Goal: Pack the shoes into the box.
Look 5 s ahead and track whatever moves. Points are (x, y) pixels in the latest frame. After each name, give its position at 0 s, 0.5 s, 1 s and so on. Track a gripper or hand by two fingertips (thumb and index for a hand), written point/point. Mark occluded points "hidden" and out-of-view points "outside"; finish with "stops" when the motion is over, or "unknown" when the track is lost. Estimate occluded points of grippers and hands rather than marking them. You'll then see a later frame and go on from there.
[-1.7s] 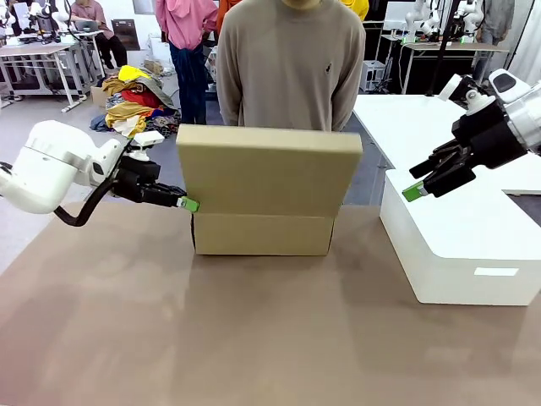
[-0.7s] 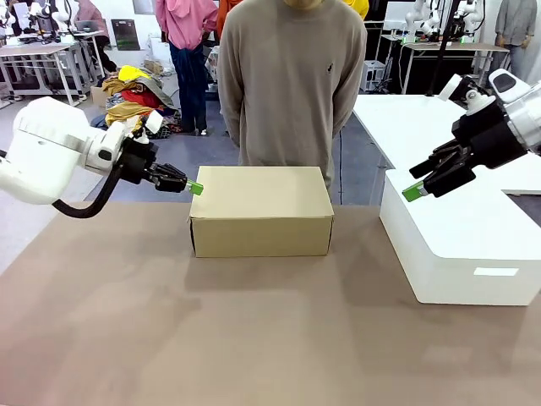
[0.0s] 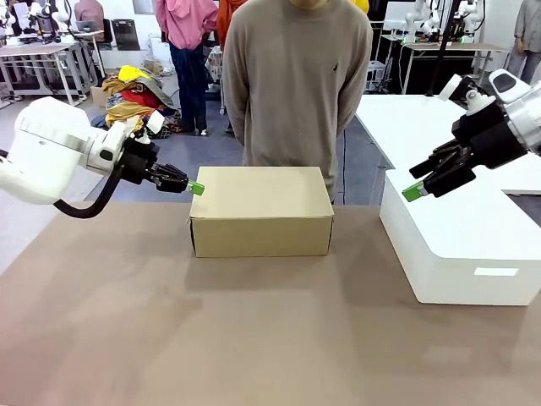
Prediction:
robot's left gripper: (203, 190)/(203, 190) (203, 190)/(203, 190) (184, 191)/(185, 188) (151, 196)/(155, 185) (126, 210)/(127, 193) (123, 228)/(119, 211) (114, 230)/(110, 209) stops
robot's right gripper: (410, 176)/(405, 196) (410, 176)/(405, 196) (410, 176)/(405, 196) (409, 177)/(404, 197) (381, 168)/(377, 178) (347, 165)/(346, 166) (326, 164)/(325, 164) (327, 161)/(327, 161) (310, 161)/(309, 161) (278, 155)/(277, 155) (259, 162)/(258, 162)

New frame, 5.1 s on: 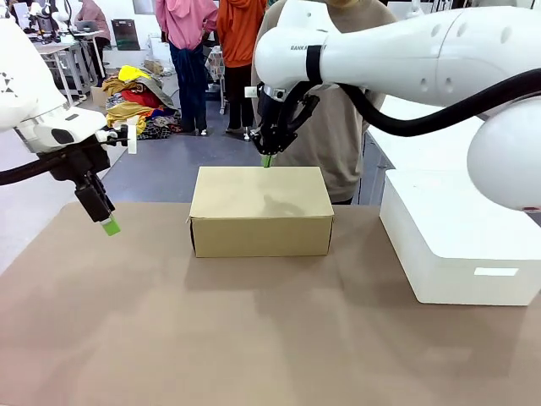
brown cardboard shoe box: (261, 213) (261, 213) (261, 215) (261, 215) (261, 215) (261, 215) (261, 215) (261, 214) (260, 213) (312, 156) (377, 87)
hand on the left: outside outside outside outside outside outside outside (200, 181)/(194, 195) (197, 182)/(192, 204) (258, 128)/(264, 154) (334, 59)/(355, 90)
hand on the right: outside outside outside outside outside outside outside (349, 185)/(347, 198) (329, 185)/(335, 204) outside outside
robot's right gripper: (258, 165)/(258, 165) (262, 179)/(262, 179) (264, 184)/(264, 184) (268, 159)/(267, 159) (282, 163)/(281, 163) (299, 175)/(296, 177) (335, 193)/(317, 201) (359, 199)/(330, 216) (369, 214)/(340, 233) stops

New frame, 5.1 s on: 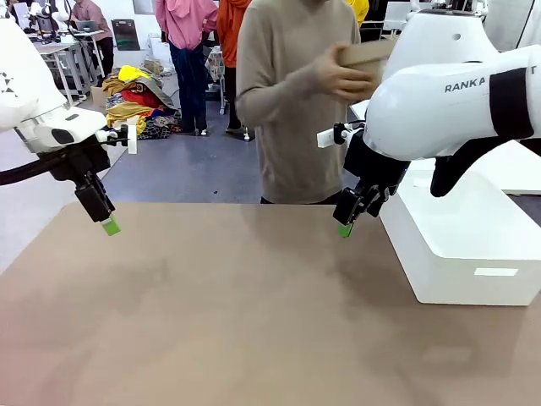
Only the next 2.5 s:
brown cardboard shoe box: (390, 73) (410, 102) (429, 132) (441, 150) stops
hand on the left: (349, 45)/(373, 77) (361, 67)/(381, 94) (373, 90)/(390, 111) (365, 117)/(376, 134) (326, 152)/(331, 164) (287, 187)/(285, 194)

